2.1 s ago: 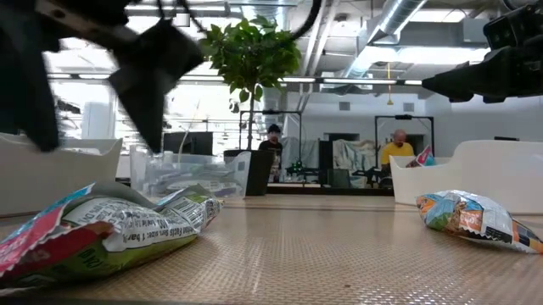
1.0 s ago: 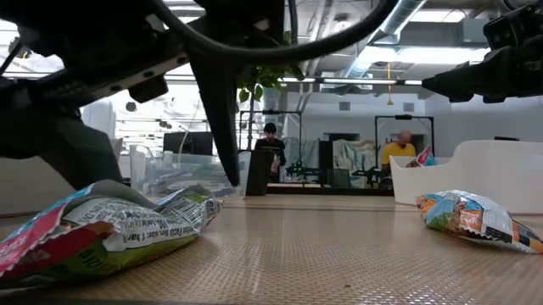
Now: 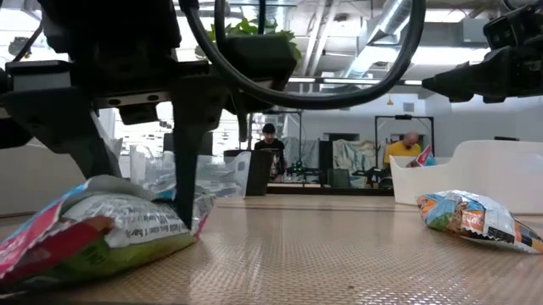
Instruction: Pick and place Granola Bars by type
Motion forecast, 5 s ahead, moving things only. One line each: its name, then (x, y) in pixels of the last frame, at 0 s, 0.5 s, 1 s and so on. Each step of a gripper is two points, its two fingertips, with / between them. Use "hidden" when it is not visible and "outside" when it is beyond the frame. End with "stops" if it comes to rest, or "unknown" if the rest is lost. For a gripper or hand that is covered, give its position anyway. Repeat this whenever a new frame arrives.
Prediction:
blue, pink and green granola bar: (98, 230) (228, 158) (358, 85) (390, 113) (436, 137) (436, 150) (426, 158) stops
robot's left gripper: (164, 245)/(108, 260) (273, 157)/(261, 163) (357, 87)/(358, 90) (375, 115)/(377, 119) (431, 128)/(431, 134) (439, 131)/(440, 150) (434, 129)/(439, 161) (406, 126)/(417, 154) (382, 123)/(403, 135) (370, 114)/(425, 92) (351, 135)/(415, 117)

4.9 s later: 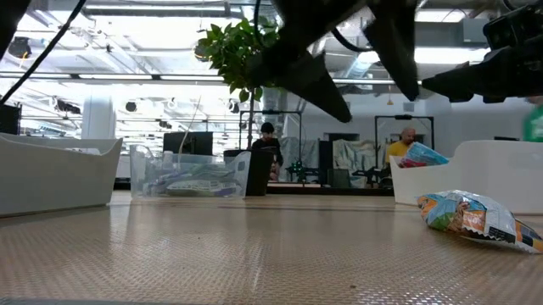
orange and white granola bar: (477, 220) (477, 220) (479, 220) (486, 220) (484, 221) (438, 189) (325, 108) (213, 45) (111, 50) (59, 104) (56, 144)
robot's left gripper: (350, 121)/(412, 100) (404, 182)/(497, 156) (404, 197)/(497, 167) (428, 236)/(533, 208) (439, 239)/(483, 231) (471, 233)/(487, 231) (396, 126)/(405, 123) (205, 70)/(210, 70) (100, 64)/(104, 64) (45, 149)/(49, 149) (65, 148)/(70, 147)

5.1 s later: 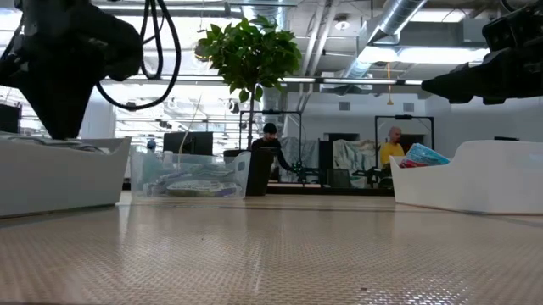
robot's left gripper: (61, 142)/(69, 140) (82, 110)/(91, 97) (137, 95)/(127, 73) (150, 66)/(128, 56) (129, 43)/(106, 39) (130, 47)/(106, 28) (128, 58)/(104, 39) stops

